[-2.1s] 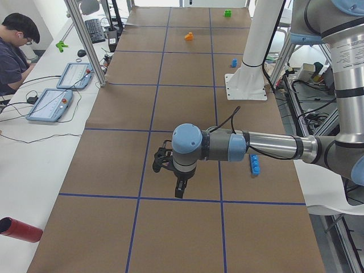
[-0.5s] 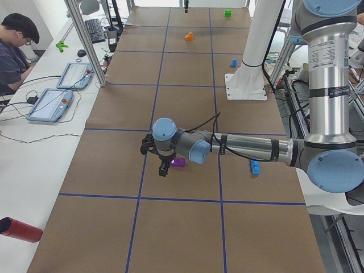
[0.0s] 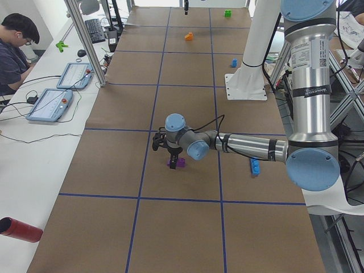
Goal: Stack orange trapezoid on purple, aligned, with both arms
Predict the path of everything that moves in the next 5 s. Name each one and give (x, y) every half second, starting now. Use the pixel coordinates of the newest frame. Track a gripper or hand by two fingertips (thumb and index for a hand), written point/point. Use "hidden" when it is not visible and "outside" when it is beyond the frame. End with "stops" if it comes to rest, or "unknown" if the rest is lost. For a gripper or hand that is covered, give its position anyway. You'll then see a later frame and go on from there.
purple trapezoid block: (177, 163) (176, 160) (175, 157) (174, 155) (178, 123) (183, 92) (183, 84) stops
robot's left gripper: (174, 167)/(177, 152) (178, 169)/(181, 155) (179, 167)/(181, 158) (177, 158)/(178, 153) (179, 125)/(180, 121) (186, 94)/(186, 91) (185, 83)/(186, 80) (185, 84)/(186, 81) (186, 85)/(186, 81) (185, 86)/(186, 81) (183, 80)/(185, 72)

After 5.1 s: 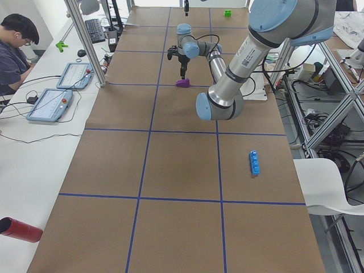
orange trapezoid block: (189, 36) (189, 36) (189, 36) (189, 36) (189, 36) (188, 37) (184, 40) (180, 43) (182, 55) (185, 67) hidden
hand on the left: (33, 64)/(35, 64) (33, 64)/(35, 64) (33, 64)/(35, 64) (33, 64)/(35, 64) (33, 60)/(35, 59) (34, 54)/(36, 52) outside outside outside outside outside
robot's left gripper: (183, 80)/(185, 71) (182, 95)/(189, 86) (181, 101)/(188, 91) (181, 100)/(188, 90) (181, 100)/(189, 90) (181, 101)/(189, 91) (182, 106)/(189, 96) (176, 124)/(182, 112) (177, 137)/(182, 122) stops
robot's right gripper: (187, 16)/(186, 11) (187, 23)/(186, 18) (188, 31)/(188, 26) (189, 36)/(188, 31) (190, 38)/(189, 34) (188, 38)/(188, 36) (184, 37)/(184, 35) (180, 42)/(180, 40) (183, 57)/(183, 55) (185, 72)/(185, 69) (185, 75)/(186, 72)

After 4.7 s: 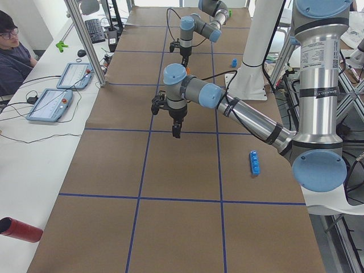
robot's left gripper: (178, 137)/(181, 122) (178, 137)/(181, 122) (178, 137)/(181, 122) (178, 137)/(181, 122) (178, 137)/(181, 122) (178, 137)/(181, 122) (178, 138)/(181, 123) (178, 138)/(181, 123) (178, 138)/(181, 123) (174, 151)/(179, 136) (171, 178)/(177, 160)
robot's right gripper: (185, 73)/(186, 70) (185, 76)/(186, 73) (185, 76)/(186, 74) (186, 77)/(186, 74) (186, 77)/(186, 74) (186, 78)/(187, 75) (187, 79)/(188, 76) (187, 80)/(188, 76) (184, 79)/(186, 71) (175, 65)/(177, 58) (167, 43)/(168, 36)

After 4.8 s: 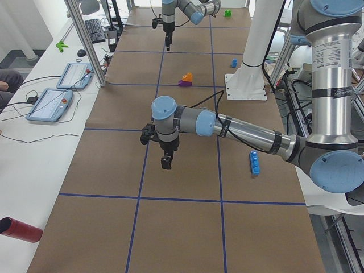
hand on the left: (8, 85)/(7, 89) (8, 79)/(7, 83) (7, 75)/(6, 78) outside outside outside outside outside outside outside outside
hand on the right: outside outside outside outside outside outside outside (28, 20)/(31, 22) (37, 15)/(40, 18) outside outside
robot's left gripper: (169, 168)/(175, 151) (175, 191)/(179, 172) (173, 195)/(178, 175) (175, 194)/(179, 174) stops
robot's right gripper: (169, 51)/(171, 45) (166, 28)/(165, 22) (174, 10)/(172, 5) (187, 3)/outside stops

